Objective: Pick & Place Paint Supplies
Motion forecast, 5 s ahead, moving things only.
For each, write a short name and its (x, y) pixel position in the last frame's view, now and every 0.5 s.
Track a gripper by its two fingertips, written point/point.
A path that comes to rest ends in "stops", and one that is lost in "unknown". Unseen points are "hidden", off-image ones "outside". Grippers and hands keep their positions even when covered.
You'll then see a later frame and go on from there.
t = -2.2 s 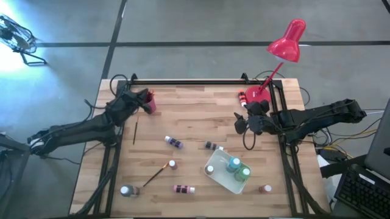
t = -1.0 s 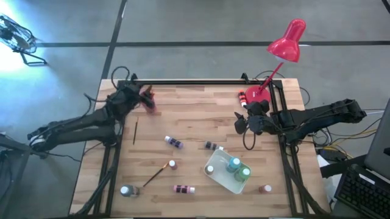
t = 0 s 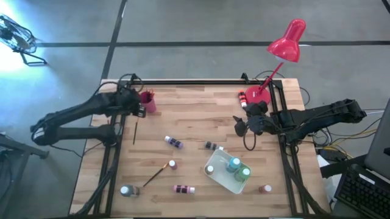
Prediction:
robot's left gripper: (132, 107)/(137, 109) (130, 117)/(135, 119) (133, 118)/(138, 121) (135, 116)/(140, 119) (135, 115)/(139, 117) (134, 115)/(139, 117) (136, 111)/(141, 113) (141, 112)/(146, 115) (143, 109)/(148, 112) (145, 109)/(150, 112) (146, 106)/(151, 108)
robot's right gripper: (233, 116)/(242, 109) (234, 116)/(242, 108) (233, 114)/(242, 106) (233, 113)/(241, 105) (233, 114)/(242, 105) (228, 114)/(236, 105) stops

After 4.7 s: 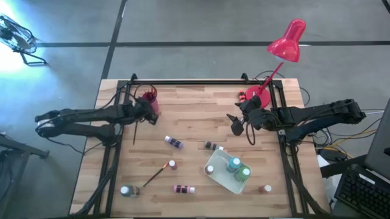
thin black paintbrush: (136, 130) (136, 130) (136, 130) (136, 130) (136, 130) (136, 130) (136, 130) (135, 130) (133, 132) (137, 128) (145, 117)
robot's left gripper: (146, 108)/(151, 110) (148, 105)/(152, 107) (135, 116)/(140, 118) (133, 116)/(139, 118) (134, 116)/(139, 118) (135, 116)/(140, 117) (134, 117)/(138, 118) (133, 118)/(135, 119) (136, 120)/(136, 120) (142, 111)/(142, 111) (154, 99)/(154, 99)

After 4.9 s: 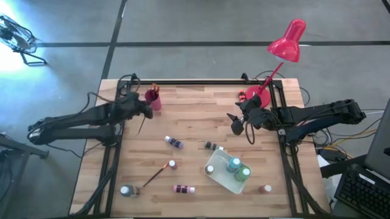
thin black paintbrush: (144, 120) (152, 98) (152, 87) (151, 89) (153, 93) (154, 95) (154, 96) (154, 96) hidden hidden hidden
robot's left gripper: (152, 101)/(152, 101) (155, 85)/(155, 85) (155, 74)/(155, 74) (153, 80)/(153, 80) (157, 83)/(157, 83) (157, 87)/(157, 87) (158, 89)/(158, 89) (156, 86)/(159, 88) (153, 82)/(157, 85) (161, 81)/(164, 85) (165, 107)/(163, 112)

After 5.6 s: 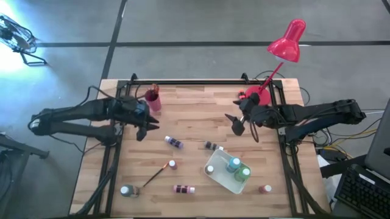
black paintbrush with orange bristles: (156, 175) (156, 175) (156, 175) (156, 175) (156, 175) (156, 175) (155, 172) (155, 169) (157, 154) (149, 123) (144, 101)
robot's left gripper: (159, 122)/(159, 127) (155, 140)/(156, 145) (161, 151)/(163, 156) (165, 155)/(165, 160) (167, 158)/(168, 164) (168, 161)/(168, 166) (168, 163)/(168, 166) (168, 163)/(168, 163) (171, 154)/(171, 154) (153, 108)/(153, 108) (155, 91)/(155, 91)

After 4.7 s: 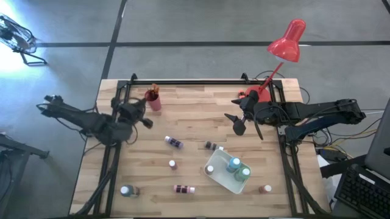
black paintbrush with orange bristles: (143, 108) (145, 96) (147, 88) (147, 91) (150, 93) (152, 95) (153, 96) hidden hidden hidden hidden
robot's left gripper: (146, 98)/(146, 98) (154, 83)/(154, 83) (147, 76)/(147, 76) (148, 81)/(148, 81) (150, 84)/(150, 84) (154, 89)/(155, 89) (156, 91)/(157, 91) (154, 89)/(157, 91) (159, 84)/(162, 88) (175, 95)/(176, 99) (178, 97)/(179, 101)
robot's right gripper: (225, 114)/(231, 102) (225, 113)/(231, 102) (225, 114)/(232, 103) (225, 113)/(232, 102) (226, 113)/(232, 102) (225, 112)/(233, 101) (226, 112)/(232, 101) (226, 112)/(233, 101) (227, 112)/(234, 101) (244, 108)/(254, 102) (249, 113)/(257, 105)

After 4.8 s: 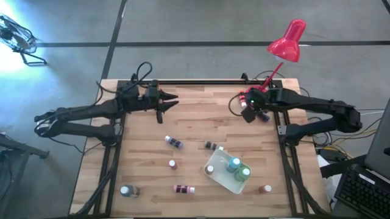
dark paint bottle with white cap: (261, 116) (261, 116) (261, 116) (261, 116) (261, 116) (261, 117) (262, 117) (261, 117) (258, 115) (236, 109) (221, 124)
robot's right gripper: (248, 109)/(256, 103) (248, 115)/(255, 107) (250, 115)/(257, 108) (251, 115)/(258, 109) (251, 117)/(257, 111) (252, 116)/(257, 109) (255, 118)/(259, 112) (254, 117)/(256, 113) (253, 116)/(255, 113) (227, 107)/(229, 104) (216, 121)/(217, 116)

